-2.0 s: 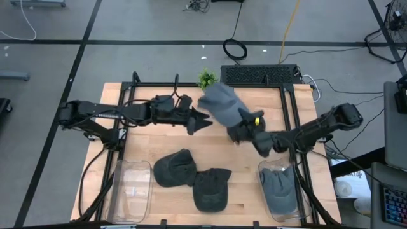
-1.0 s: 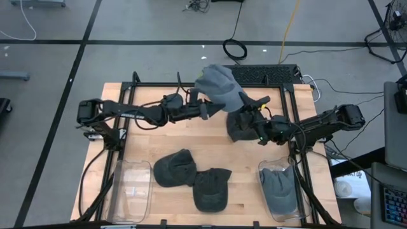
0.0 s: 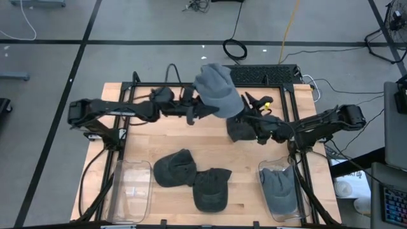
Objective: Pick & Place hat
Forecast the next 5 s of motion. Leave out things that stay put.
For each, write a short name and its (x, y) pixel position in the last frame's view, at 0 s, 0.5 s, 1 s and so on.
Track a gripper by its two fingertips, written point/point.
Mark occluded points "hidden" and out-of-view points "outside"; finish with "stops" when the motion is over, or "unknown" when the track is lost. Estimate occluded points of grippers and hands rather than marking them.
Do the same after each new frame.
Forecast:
blue-gray baseball cap: (218, 90) (226, 117) (233, 143) (235, 142) (235, 141) (235, 144) (235, 148) (235, 146) (237, 146) (252, 145) (258, 151)
robot's left gripper: (219, 108)/(219, 108) (213, 132)/(213, 133) (227, 162)/(227, 162) (226, 161)/(226, 161) (226, 159)/(226, 159) (226, 162)/(225, 162) (223, 165)/(222, 165) (225, 162)/(225, 162) (225, 162)/(225, 162) (223, 160)/(222, 161) (220, 162)/(218, 163)
robot's right gripper: (242, 95)/(245, 93) (240, 117)/(242, 112) (255, 141)/(255, 136) (260, 154)/(256, 151) (258, 152)/(254, 148) (255, 154)/(251, 150) (259, 155)/(254, 152) (252, 154)/(248, 151) (247, 161)/(245, 159) (259, 163)/(259, 163) (266, 171)/(266, 171)

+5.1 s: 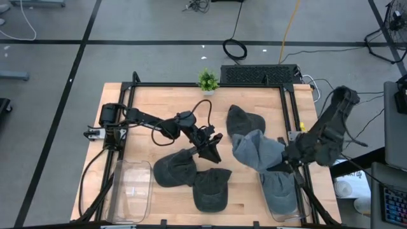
blue-gray baseball cap: (258, 152) (271, 187) (272, 187) (270, 185) (272, 183) (271, 180) (270, 178) (270, 178) (271, 177) stops
robot's left gripper: (220, 162)/(218, 163) (220, 162)/(218, 164) (221, 155)/(219, 156) (222, 147)/(220, 149) stops
robot's right gripper: (267, 169)/(267, 169) (293, 200)/(293, 200) (290, 204)/(290, 204) (285, 203)/(284, 202) (286, 202)/(286, 199) (286, 189)/(287, 188) (287, 192)/(287, 189) (284, 189)/(281, 184) (283, 189)/(279, 182) (284, 180)/(287, 175) (289, 177)/(290, 172)

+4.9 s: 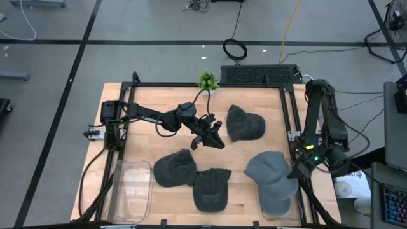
blue-gray baseball cap: (272, 176) (271, 174) (271, 174) (271, 174) (271, 174) (271, 175) (274, 180) (280, 192) (280, 194) (277, 194) (275, 194)
robot's right gripper: (288, 178)/(289, 173) (281, 156)/(282, 151) (273, 155)/(274, 142) (265, 172)/(263, 157) (266, 171)/(267, 160) (269, 170)/(270, 166) (279, 182)/(279, 182) (292, 196)/(292, 196) (289, 203)/(289, 203) (284, 196)/(284, 196) (275, 189)/(276, 187)

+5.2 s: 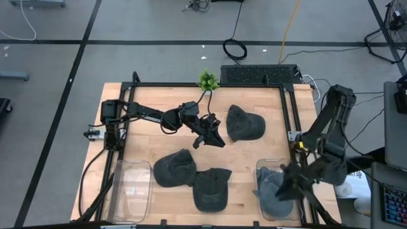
blue-gray baseball cap: (275, 194) (275, 194) (278, 188) (280, 179) stops
clear plastic bin: (280, 190) (280, 190) (281, 188) (286, 179) stops
robot's left gripper: (224, 145)/(223, 147) (225, 146)/(224, 148) (224, 148)/(223, 149) (225, 147)/(223, 149) (224, 147)/(223, 149) (224, 147)/(223, 149) (224, 147)/(223, 149) (226, 141)/(225, 142) (229, 133)/(228, 135) stops
robot's right gripper: (279, 201)/(276, 198) (266, 206)/(266, 206) (269, 200)/(269, 200) (273, 188)/(273, 188) (274, 183)/(274, 183) (273, 186)/(273, 186) (262, 168)/(262, 168) (258, 152)/(258, 152) (255, 137)/(255, 137) (252, 123)/(253, 121) (254, 125)/(258, 119)

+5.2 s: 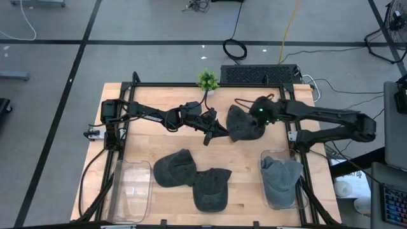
black baseball cap: (245, 124) (245, 124) (245, 123) (246, 121) (245, 107) (240, 108) (243, 106) (244, 107) (244, 107) (243, 108) (240, 110)
robot's left gripper: (228, 133)/(228, 135) (228, 133)/(228, 135) (227, 134)/(227, 136) (227, 134)/(227, 136) (229, 132)/(229, 134) (228, 128)/(228, 128) (223, 121)/(225, 122) (227, 111)/(228, 110) (227, 107)/(227, 105) (229, 105)/(227, 104) (229, 105)/(228, 102)
robot's right gripper: (250, 124)/(253, 117) (243, 129)/(246, 123) (246, 128)/(247, 126) (245, 121)/(245, 121) (249, 107)/(249, 107) (245, 110)/(245, 110) (250, 108)/(250, 108) (250, 108)/(250, 108) (250, 108)/(250, 108) (248, 110)/(248, 110) (247, 110)/(247, 110)

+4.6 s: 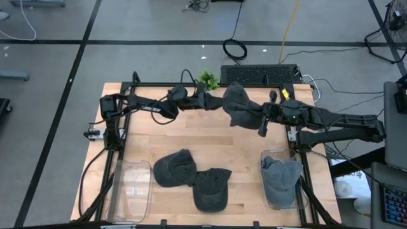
black baseball cap: (242, 108) (240, 110) (240, 112) (239, 114) (238, 114) (238, 114) (238, 114) (238, 115) (234, 118) (219, 120) (182, 136)
robot's left gripper: (229, 103)/(226, 101) (230, 106)/(228, 104) (239, 116)/(232, 116) (238, 112)/(239, 113) (235, 104)/(236, 104) (236, 107)/(236, 108) (237, 107)/(239, 109) (235, 102)/(237, 102) (233, 118)/(233, 118) (224, 110)/(224, 110) (176, 146)/(176, 146)
robot's right gripper: (247, 110)/(247, 110) (246, 110)/(246, 110) (241, 113)/(241, 113) (242, 115)/(242, 115) (242, 117)/(242, 117) (242, 118)/(242, 118) (242, 118)/(242, 118) (242, 119)/(242, 119) (241, 122)/(241, 122) (239, 137)/(239, 132) (241, 145)/(240, 136)

